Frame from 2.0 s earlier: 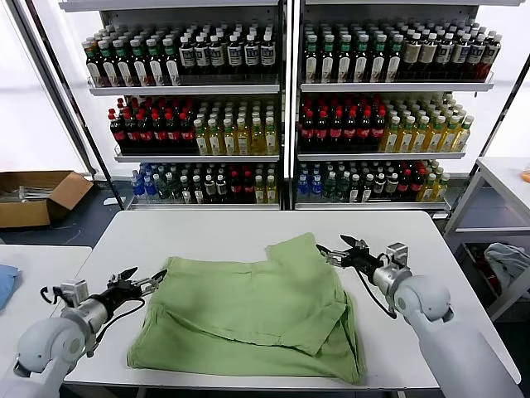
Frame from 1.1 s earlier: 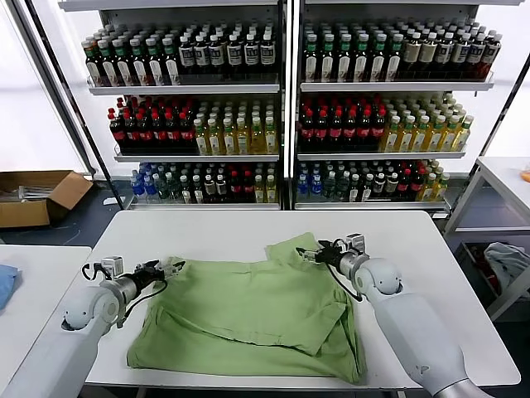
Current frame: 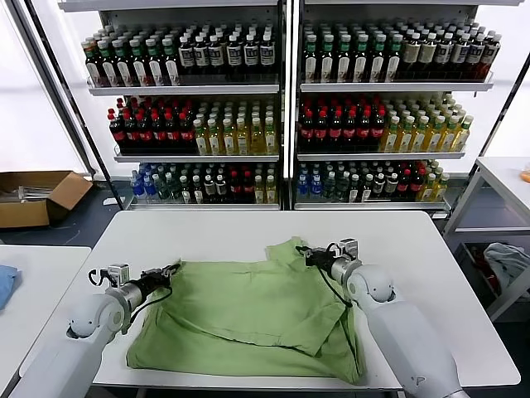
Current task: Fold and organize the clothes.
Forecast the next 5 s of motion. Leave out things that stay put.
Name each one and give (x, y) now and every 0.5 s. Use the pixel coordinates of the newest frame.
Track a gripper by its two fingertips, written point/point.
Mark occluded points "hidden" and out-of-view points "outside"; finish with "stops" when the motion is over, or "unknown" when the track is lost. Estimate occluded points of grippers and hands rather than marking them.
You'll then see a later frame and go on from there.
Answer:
green polo shirt: (251, 315) (251, 313) (251, 320) (255, 338) (257, 338) (257, 338) (256, 338) (235, 336) (153, 318) (141, 311) (168, 317)
robot's left gripper: (178, 269)/(179, 269) (174, 253)/(175, 253) (167, 265)/(169, 265) (165, 307)/(167, 308) (136, 316)/(153, 318) (131, 327)/(165, 326) (154, 339)/(171, 337) (147, 325)/(149, 325) (51, 282)/(54, 281) (73, 258)/(76, 258) (153, 279)/(155, 279)
robot's right gripper: (298, 246)/(297, 247) (312, 244)/(310, 244) (332, 272)/(331, 272) (349, 310)/(345, 311) (376, 301)/(355, 305) (398, 300)/(369, 305) (399, 296)/(370, 302) (397, 289)/(368, 296) (393, 282)/(364, 288) stops

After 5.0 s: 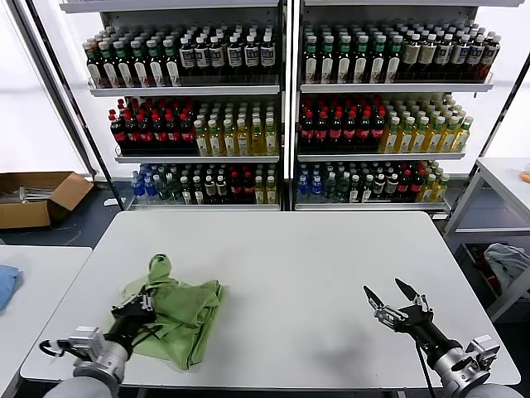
green polo shirt: (168, 317) (166, 322) (166, 322) (166, 322) (167, 322) (169, 322) (162, 319) (65, 300) (54, 294) (145, 299) (197, 299)
robot's left gripper: (153, 279)/(155, 279) (196, 307)/(205, 308) (186, 305)/(216, 308) (113, 291)/(148, 290) (110, 305)/(142, 301) (125, 313)/(141, 310) (126, 301)/(128, 301) (29, 272)/(32, 271) (38, 255)/(42, 254) (171, 279)/(173, 279) (224, 274)/(228, 272)
robot's right gripper: (394, 281)/(364, 287) (391, 276)/(362, 283) (392, 272)/(362, 278) (388, 276)/(359, 283) (389, 275)/(360, 282) (390, 274)/(360, 282) (389, 271)/(359, 279) (385, 267)/(355, 274) (378, 267)/(349, 275) (382, 267)/(351, 275) (373, 270)/(342, 280)

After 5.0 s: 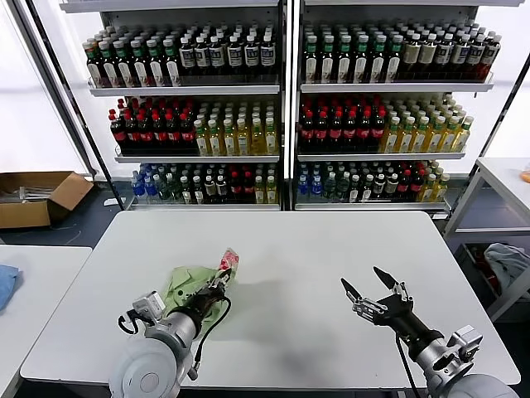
green polo shirt: (197, 299) (217, 306) (216, 307) (213, 306) (223, 308) (261, 311) stops
robot's left gripper: (224, 274)/(228, 272) (216, 268)/(235, 259) (164, 266)/(194, 256) (143, 267)/(175, 256) (136, 269)/(167, 257) (141, 272)/(171, 260) (143, 276)/(173, 264) (137, 280)/(168, 267) (141, 277)/(171, 265) (141, 278)/(172, 266) (136, 276)/(167, 266)
robot's right gripper: (373, 270)/(342, 280) (351, 277)/(321, 288) (300, 300)/(272, 313) (266, 310)/(248, 318) (265, 313)/(263, 315) (305, 309)/(303, 310) (316, 293)/(300, 303) (296, 287)/(270, 300) (276, 279)/(249, 294) (267, 293)/(240, 310) (298, 261)/(268, 276)

